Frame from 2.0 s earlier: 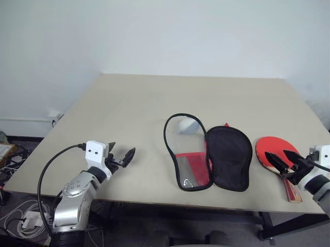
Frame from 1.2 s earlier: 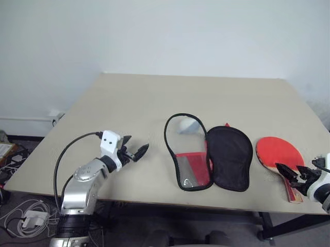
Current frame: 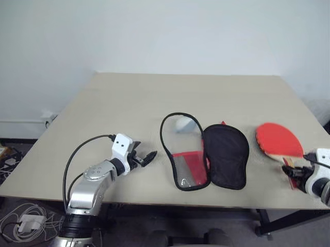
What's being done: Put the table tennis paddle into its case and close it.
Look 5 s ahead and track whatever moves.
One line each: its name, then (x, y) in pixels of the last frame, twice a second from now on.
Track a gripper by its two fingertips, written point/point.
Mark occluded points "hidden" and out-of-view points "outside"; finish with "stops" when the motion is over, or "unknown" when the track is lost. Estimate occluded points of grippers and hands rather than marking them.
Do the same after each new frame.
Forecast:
red table tennis paddle: (280, 148) (240, 130) (227, 142) (228, 144) (227, 148) stops
red and black paddle case: (205, 153) (205, 153) (205, 153) (206, 153) (207, 152) (207, 152) (223, 151) (227, 154) stops
left gripper: (141, 142)/(157, 151) (146, 143)/(162, 153) (147, 144)/(163, 154) (147, 144)/(163, 154) (147, 144)/(163, 154) (157, 139)/(172, 150) (195, 132)/(209, 145) (191, 144)/(206, 156) (200, 156)/(213, 166) (209, 158)/(223, 166) (214, 165)/(223, 171)
right gripper: (282, 167)/(292, 167) (241, 149)/(249, 149) (227, 158)/(236, 157) (230, 165)/(238, 163) (228, 165)/(239, 162) (228, 127)/(242, 129) (247, 116)/(255, 117) (250, 121)/(265, 127) (247, 143)/(266, 142) (248, 157)/(267, 154) (249, 155)/(270, 153)

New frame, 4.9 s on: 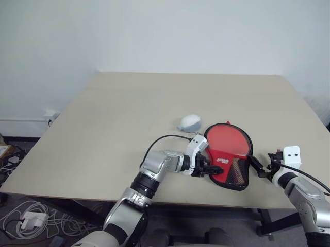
red table tennis paddle: (229, 149) (230, 152) (236, 157) (244, 172) (245, 176) (244, 176) (242, 176) stops
red and black paddle case: (228, 155) (229, 157) (235, 163) (244, 179) (245, 184) (245, 184) (242, 184) stops
blue and white plush zipper charm: (190, 123) (196, 126) (203, 129) (207, 141) (208, 143) (208, 143) (207, 145) (207, 146) (207, 146) (212, 135) (220, 127)
left gripper: (213, 164)/(223, 171) (215, 169)/(221, 174) (226, 177)/(232, 181) (234, 197)/(241, 202) (225, 186)/(235, 199) (200, 151)/(208, 161) (199, 137)/(206, 146) (201, 141)/(207, 147) (203, 142)/(204, 146) (208, 131)/(208, 136) (217, 124)/(216, 128)
right gripper: (247, 155)/(268, 153) (257, 154)/(277, 153) (263, 151)/(285, 151) (265, 152)/(287, 152) (259, 150)/(281, 150) (230, 152)/(249, 150) (225, 153)/(244, 150) (223, 153)/(242, 151) (222, 154)/(241, 151) (221, 156)/(239, 153) (219, 159)/(237, 155)

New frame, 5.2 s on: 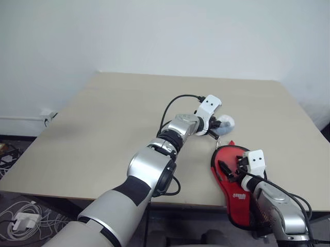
blue and white plush zipper charm: (223, 125) (218, 128) (209, 133) (209, 133) (211, 131) (211, 131) (211, 131) (210, 131) (216, 131) (234, 131) (257, 142)
left gripper: (221, 122)/(220, 126) (220, 121)/(223, 126) (218, 119)/(228, 124) (224, 120)/(238, 133) (197, 126)/(206, 139) (216, 146)/(225, 162) (229, 160)/(239, 175) (235, 166)/(243, 180) stops
right gripper: (218, 160)/(237, 156) (219, 161)/(237, 158) (218, 162)/(236, 158) (217, 162)/(236, 158) (223, 156)/(240, 153) (230, 138)/(247, 137) (219, 131)/(235, 131) (206, 129)/(220, 128) (215, 131)/(221, 129) (233, 130)/(238, 128) (256, 143)/(261, 140)

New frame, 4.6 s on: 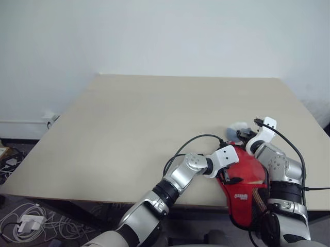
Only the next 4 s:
red table tennis paddle: (244, 178) (245, 178) (245, 178) (246, 179) (248, 181) (250, 183) stops
red and black paddle case: (244, 186) (245, 186) (246, 186) (247, 187) (249, 189) (250, 191) stops
blue and white plush zipper charm: (238, 132) (262, 145) (287, 158) (299, 176) (300, 195) (303, 216) (303, 236) (305, 240) (275, 240)
left gripper: (235, 166)/(243, 180) (235, 166)/(243, 180) (235, 166)/(243, 180) (234, 166)/(243, 180) (234, 167)/(242, 181) (233, 168)/(242, 182) (233, 169)/(242, 183) (233, 169)/(242, 182) (228, 164)/(238, 179)
right gripper: (237, 132)/(242, 130) (261, 145)/(266, 143) (286, 158)/(290, 156) (298, 177)/(303, 175) (300, 197)/(305, 196) (303, 219)/(308, 219) (300, 238)/(306, 238) outside (286, 198)/(302, 196)

